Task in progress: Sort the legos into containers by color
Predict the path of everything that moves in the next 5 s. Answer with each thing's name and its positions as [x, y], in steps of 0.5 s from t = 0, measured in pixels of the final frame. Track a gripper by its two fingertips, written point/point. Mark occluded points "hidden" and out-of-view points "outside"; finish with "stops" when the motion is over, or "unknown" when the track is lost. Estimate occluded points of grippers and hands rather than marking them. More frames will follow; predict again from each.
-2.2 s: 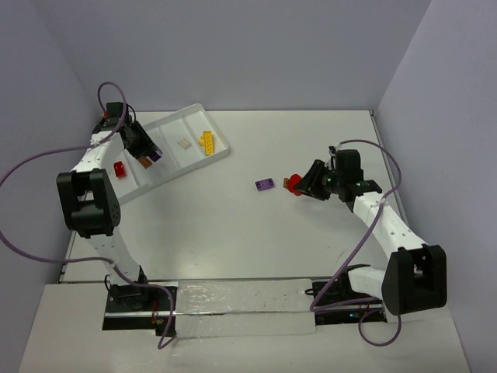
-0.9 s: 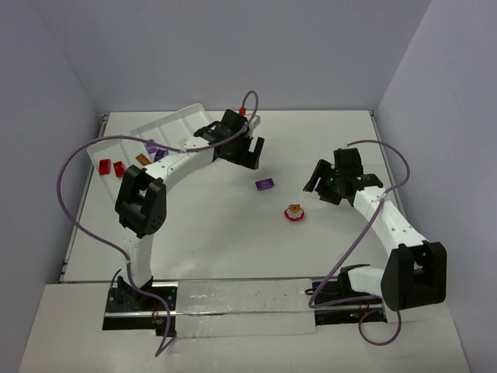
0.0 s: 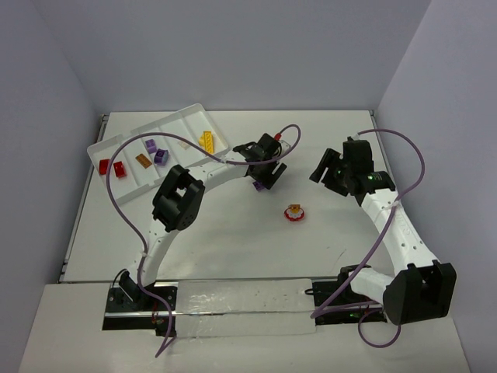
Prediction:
rectangular purple lego: [262, 184] [259, 183] [228, 167] [163, 146] [165, 157] [167, 166] hidden [167, 166] stops
left gripper: [261, 186]/[276, 180] [256, 183]/[265, 185] [224, 167]/[233, 168] [158, 147]/[169, 143] [156, 157]/[171, 150] [181, 164]/[200, 148] [243, 174]/[246, 155] [252, 181]/[254, 163] [250, 181]/[252, 162] [250, 181]/[252, 163] [253, 186]/[254, 167]
right gripper: [310, 179]/[325, 187] [309, 179]/[325, 187] [309, 176]/[325, 185] [309, 176]/[325, 185] [308, 176]/[325, 185] [308, 177]/[325, 185] [303, 187]/[321, 193] [291, 204]/[310, 206] [290, 206]/[303, 207] [290, 207]/[299, 207] [286, 200]/[294, 201]

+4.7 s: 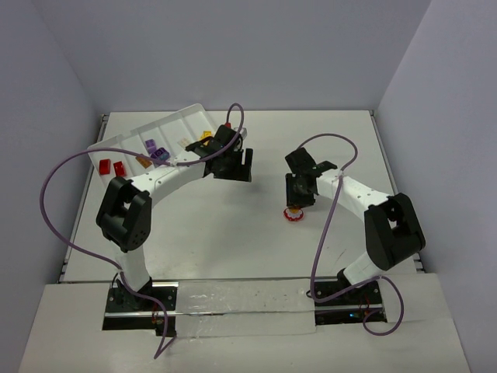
round red flower lego: [294, 214] [284, 203] [271, 193] [265, 190] [264, 192] [263, 192] [255, 198] [162, 163] [119, 171] [124, 183] [124, 186]
flat brown lego: [294, 207] [286, 197] [274, 189] [269, 186] [267, 187] [267, 187] [281, 170] [286, 177] [289, 173] [287, 172] [275, 173]
left gripper: [250, 182]/[252, 163] [256, 190]/[256, 170] [253, 194]/[245, 172] [257, 197]/[247, 174] [262, 194]/[251, 173] [262, 192]/[254, 183] [256, 198]/[249, 190] [161, 166]/[157, 157] [115, 175]/[120, 166] [114, 184]/[125, 156] [176, 143]/[163, 126]
right gripper: [290, 207]/[299, 207] [282, 195]/[290, 197] [270, 186]/[279, 190] [265, 183]/[274, 189] [263, 183]/[273, 189] [262, 183]/[273, 190] [280, 167]/[288, 175] [283, 174]/[292, 181] [286, 170]/[295, 177] [285, 170]/[294, 177] [274, 171]/[283, 176]

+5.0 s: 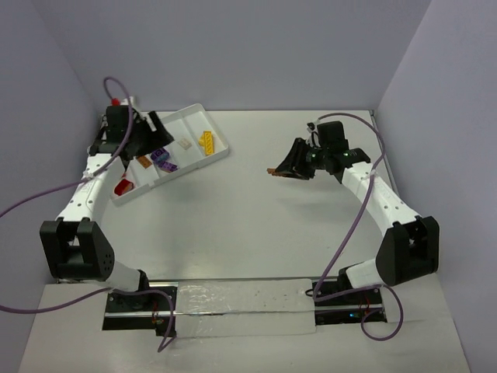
flat brown lego: [276, 172] [261, 185] [254, 191] [256, 192] [257, 192] [256, 192] [255, 191] [238, 194] hidden [140, 160] [138, 166]
left gripper: [173, 141]/[160, 124] [218, 172]/[207, 156] [240, 188]/[230, 175] [248, 196]/[240, 183] [253, 201]/[248, 186] [255, 198]/[251, 189] [255, 197]/[251, 189] [227, 195]/[226, 188] [138, 163]/[148, 159] [136, 161]/[145, 154] [129, 162]/[148, 149]
right gripper: [275, 170]/[283, 176] [263, 182]/[271, 188] [259, 187]/[265, 194] [257, 188]/[263, 195] [254, 188]/[261, 195] [253, 188]/[260, 194] [251, 184]/[262, 195] [275, 167]/[290, 179] [293, 161]/[312, 173] stops

